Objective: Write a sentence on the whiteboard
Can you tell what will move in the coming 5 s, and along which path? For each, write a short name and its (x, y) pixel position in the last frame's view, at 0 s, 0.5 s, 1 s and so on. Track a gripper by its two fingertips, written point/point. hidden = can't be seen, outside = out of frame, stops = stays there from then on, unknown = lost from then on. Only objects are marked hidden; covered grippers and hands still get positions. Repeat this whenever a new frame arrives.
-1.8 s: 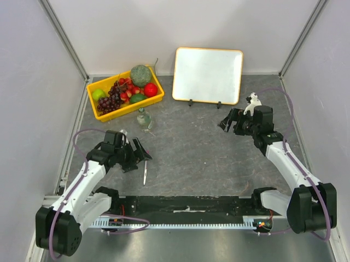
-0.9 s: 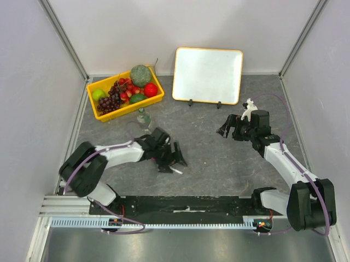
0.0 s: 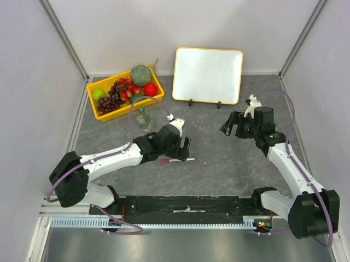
white marker with magenta cap: (178, 160) (178, 160) (180, 149) (182, 137) (183, 133) (180, 133) (177, 149) (176, 160) (173, 163) (171, 158) (185, 126)
robot's left gripper: (173, 148)/(188, 154) (167, 158)/(176, 163) (175, 159)/(175, 159) (181, 140)/(181, 140) (186, 138)/(186, 138) (178, 138)/(178, 138) (171, 160)/(171, 160) (173, 163)/(173, 163) (171, 165)/(171, 165) (166, 152)/(171, 158) (149, 120)/(164, 125)
robot's right gripper: (221, 129)/(236, 130) (221, 129)/(236, 130) (217, 129)/(230, 129) (195, 130)/(200, 124) (186, 130)/(187, 127) (194, 128)/(202, 113) (190, 143)/(188, 124) (185, 158)/(179, 147) (181, 164)/(179, 160) (178, 159)/(178, 159) (184, 132)/(185, 132)

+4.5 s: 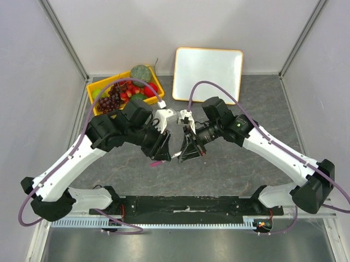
white marker with magenta cap: (171, 158) (185, 126) (196, 112) (200, 108) (187, 110) (179, 121) (181, 133) (185, 129) (190, 124) (193, 120) (188, 126)
robot's left gripper: (166, 153)/(171, 158) (148, 120)/(164, 125) (192, 115)/(203, 117) (203, 104)/(205, 104) (199, 103)/(199, 103) (182, 117)/(182, 117) (187, 133)/(187, 133) (180, 131)/(187, 140) (179, 139)/(186, 147) (188, 142)/(188, 142) (180, 149)/(180, 149)
robot's right gripper: (179, 159)/(178, 159) (184, 133)/(184, 133) (200, 121)/(200, 120) (200, 119)/(201, 119) (192, 128)/(203, 122) (182, 139)/(187, 124) (178, 142)/(177, 140) (179, 142)/(179, 142) (187, 130)/(187, 130) (186, 128)/(189, 124) (186, 137)/(185, 125)

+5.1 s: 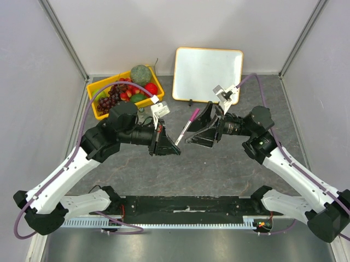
white marker with magenta cap: (186, 128) (188, 130) (188, 132) (205, 122) (221, 123) (227, 126) (227, 126) (227, 126) (227, 127) (228, 125) (231, 128)
yellow-framed whiteboard: (208, 76) (208, 76) (208, 76) (208, 76) (208, 76) (208, 76) (208, 76) (208, 76) (208, 76) (206, 83) (208, 103)
robot's left gripper: (180, 151)/(180, 151) (181, 154)/(181, 154) (181, 154)/(182, 156) (176, 147)/(185, 156) (180, 134)/(195, 137) (187, 115)/(201, 118) (183, 108)/(195, 109) (186, 106)/(194, 107) (191, 105)/(191, 105) (188, 112)/(189, 112) (190, 136)/(190, 136)
robot's right gripper: (186, 138)/(184, 128) (182, 140)/(181, 136) (181, 138)/(181, 138) (196, 125)/(196, 125) (221, 126)/(221, 126) (224, 128)/(224, 128) (224, 128)/(224, 128) (225, 128)/(225, 128) (224, 128)/(224, 128) (225, 127)/(225, 127) (227, 130)/(227, 130)

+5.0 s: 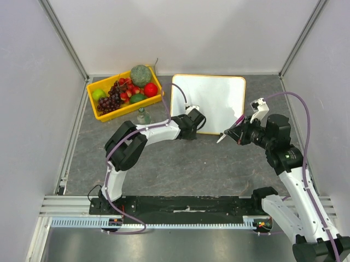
white marker with magenta cap: (231, 129) (232, 134) (232, 135) (231, 135) (232, 136) (232, 140) (233, 143) (231, 139) (226, 130) (200, 130) (192, 128)
yellow-framed whiteboard: (208, 105) (203, 122) (197, 129) (191, 137) stops
robot's left gripper: (190, 137)/(191, 137) (187, 156)/(188, 156) (179, 167)/(179, 167) (175, 173)/(176, 173) (166, 180)/(181, 182) (164, 176)/(180, 179) (169, 177)/(185, 181) (163, 157)/(176, 158) (143, 141)/(155, 137) (149, 135)/(159, 132) (156, 132)/(162, 131)
robot's right gripper: (227, 131)/(227, 131) (228, 136)/(228, 136) (228, 137)/(228, 137) (228, 137)/(228, 137) (227, 137)/(227, 137) (229, 143)/(229, 143) (230, 148)/(230, 148) (228, 143)/(228, 143) (223, 131)/(223, 131) (195, 132)/(195, 132) (188, 129)/(188, 129)

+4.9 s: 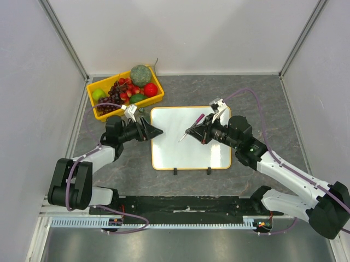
white marker with magenta cap: (191, 128) (194, 127) (195, 128) (196, 128) (197, 128) (205, 132) (208, 136) (205, 135) (199, 133) (193, 129) (188, 123)
robot's left gripper: (155, 132)/(162, 131) (164, 140)/(166, 140) (165, 146)/(165, 146) (163, 153)/(165, 153) (154, 149)/(162, 148) (145, 143)/(157, 141) (141, 146)/(154, 143) (141, 145)/(154, 142) (147, 140)/(159, 138) (156, 136)/(163, 138) (159, 139)/(162, 141)
robot's right gripper: (188, 129)/(188, 129) (190, 129)/(190, 129) (192, 129)/(192, 129) (193, 129)/(193, 129) (194, 129)/(194, 129) (201, 133)/(201, 133) (205, 137)/(205, 137) (202, 136)/(202, 136) (196, 133)/(196, 133) (189, 130)/(189, 130) (185, 124)/(185, 124)

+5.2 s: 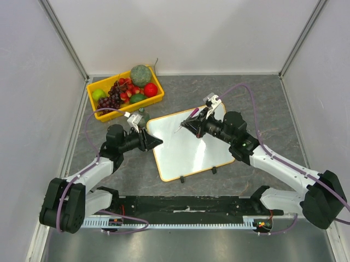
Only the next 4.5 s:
white marker with magenta cap: (186, 121) (182, 117) (175, 118) (173, 114) (173, 115) (173, 116) (176, 121) (176, 119) (174, 115) (173, 112)
robot's right gripper: (183, 122)/(183, 122) (179, 116)/(179, 116) (173, 119)/(173, 119) (170, 112)/(170, 112) (169, 112)/(169, 112) (171, 116)/(171, 116) (174, 122)/(174, 122) (173, 120)/(173, 120) (168, 113)/(168, 113) (170, 112)/(170, 112)

